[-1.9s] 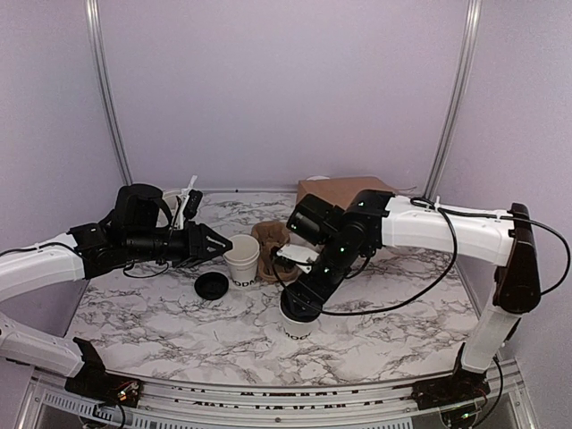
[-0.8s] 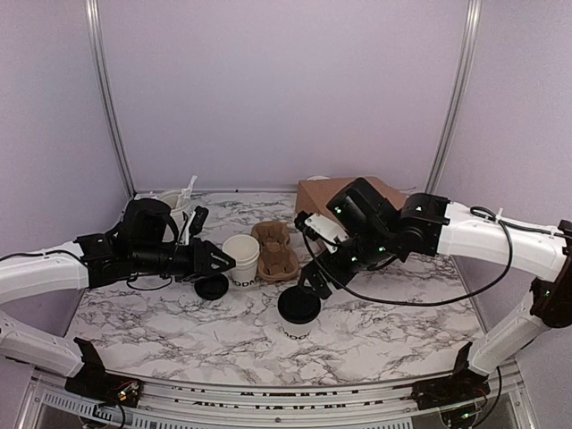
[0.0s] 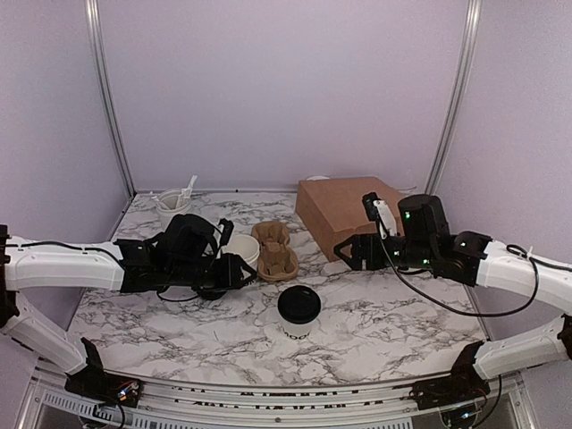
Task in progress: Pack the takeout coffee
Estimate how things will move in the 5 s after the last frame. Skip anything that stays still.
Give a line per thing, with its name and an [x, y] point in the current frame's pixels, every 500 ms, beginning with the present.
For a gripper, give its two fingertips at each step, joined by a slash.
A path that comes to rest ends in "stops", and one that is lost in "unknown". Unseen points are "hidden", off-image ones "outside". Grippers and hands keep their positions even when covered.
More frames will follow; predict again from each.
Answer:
robot's left gripper: [243, 277]/[256, 275] [261, 285]/[273, 285] [270, 290]/[284, 290] [278, 292]/[292, 293] [281, 294]/[295, 295] stops
robot's right gripper: [336, 249]/[359, 246] [326, 270]/[340, 271] [324, 286]/[337, 286] [320, 297]/[332, 296] [319, 299]/[331, 299] [317, 301]/[329, 302] [316, 303]/[328, 303] [315, 303]/[327, 304] [313, 297]/[326, 298] stops

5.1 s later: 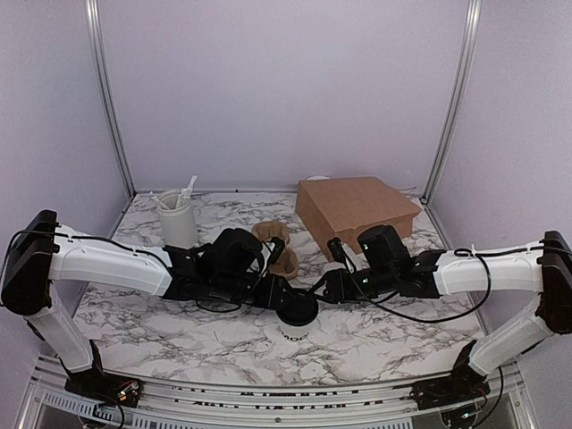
robot's left gripper: [284, 298]/[297, 299] [285, 298]/[298, 300] [282, 297]/[296, 299] [277, 287]/[293, 290] [262, 287]/[278, 289] [266, 295]/[281, 296] [268, 297]/[283, 298] [265, 291]/[280, 292] [262, 300]/[275, 301] [265, 304]/[278, 304] [268, 305]/[280, 305]
robot's right gripper: [309, 296]/[323, 297] [311, 295]/[326, 295] [312, 290]/[327, 290] [313, 285]/[328, 285] [312, 286]/[324, 284] [305, 301]/[316, 299] [305, 304]/[315, 302] stops

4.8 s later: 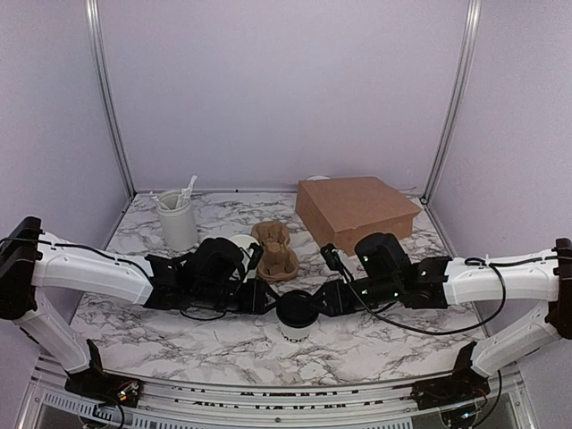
white coffee cup with black lid: [297, 315] [300, 315] [301, 314] [301, 314] [301, 314] [302, 313] [304, 312] [307, 310] stops
robot's left gripper: [266, 306]/[279, 306] [270, 300]/[283, 300] [270, 293]/[284, 295] [265, 296]/[280, 298] [266, 312]/[281, 314] [271, 312]/[285, 314] [273, 314]/[287, 315] [276, 307]/[290, 307] [277, 306]/[291, 306] [281, 309]/[294, 309] [278, 305]/[292, 305]
robot's right gripper: [307, 306]/[316, 305] [309, 304]/[319, 303] [307, 292]/[323, 291] [307, 287]/[322, 284] [306, 292]/[318, 287] [304, 296]/[315, 292] [308, 297]/[317, 295] [314, 297]/[322, 296] [316, 296]/[324, 296] [318, 294]/[326, 294] [314, 291]/[323, 291]

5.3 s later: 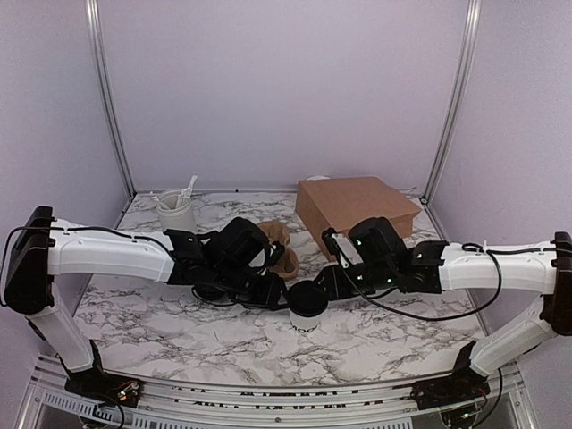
robot's left gripper: [278, 304]/[291, 305] [276, 292]/[290, 292] [284, 272]/[289, 272] [285, 277]/[290, 276] [289, 277]/[293, 277] [300, 294]/[300, 294] [304, 292]/[304, 292] stops
robot's right gripper: [310, 288]/[320, 286] [312, 275]/[325, 274] [318, 290]/[318, 290] [310, 297]/[310, 297] [307, 293]/[307, 293] [318, 268]/[318, 268] [317, 278]/[317, 278] [314, 298]/[314, 298] [308, 303]/[308, 303] [313, 265]/[313, 265] [313, 289]/[313, 289]

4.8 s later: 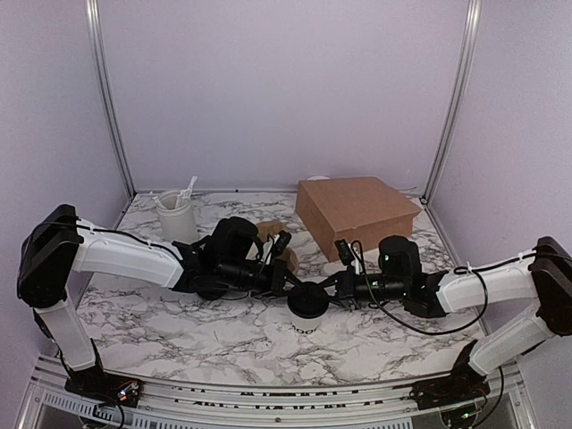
robot's left gripper: [303, 290]/[303, 290] [304, 291]/[304, 291] [305, 290]/[305, 290] [292, 267]/[301, 265] [241, 247]/[271, 241] [227, 256]/[257, 255] [225, 261]/[253, 263] [226, 263]/[253, 265] stops
robot's right gripper: [311, 291]/[311, 291] [306, 272]/[306, 272] [305, 294]/[305, 294] [309, 258]/[326, 258] [296, 279]/[326, 266] [287, 291]/[319, 277] [291, 299]/[324, 287] [283, 287]/[317, 276] [286, 290]/[320, 281] stops

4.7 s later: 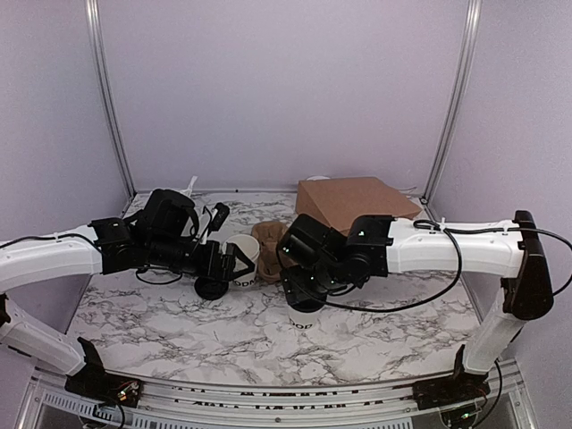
white coffee cup with black lid: [304, 303] [304, 303] [304, 303] [310, 302] [385, 288] [428, 281] [437, 281] [441, 282] stops
robot's right gripper: [286, 290]/[317, 282] [290, 292]/[322, 284] [290, 294]/[320, 286] [296, 292]/[323, 285] [376, 270]/[402, 271] [429, 263]/[452, 269] [425, 262]/[455, 270] [427, 261]/[461, 269] [432, 253]/[466, 262] [420, 234]/[455, 243] [379, 217]/[412, 225]

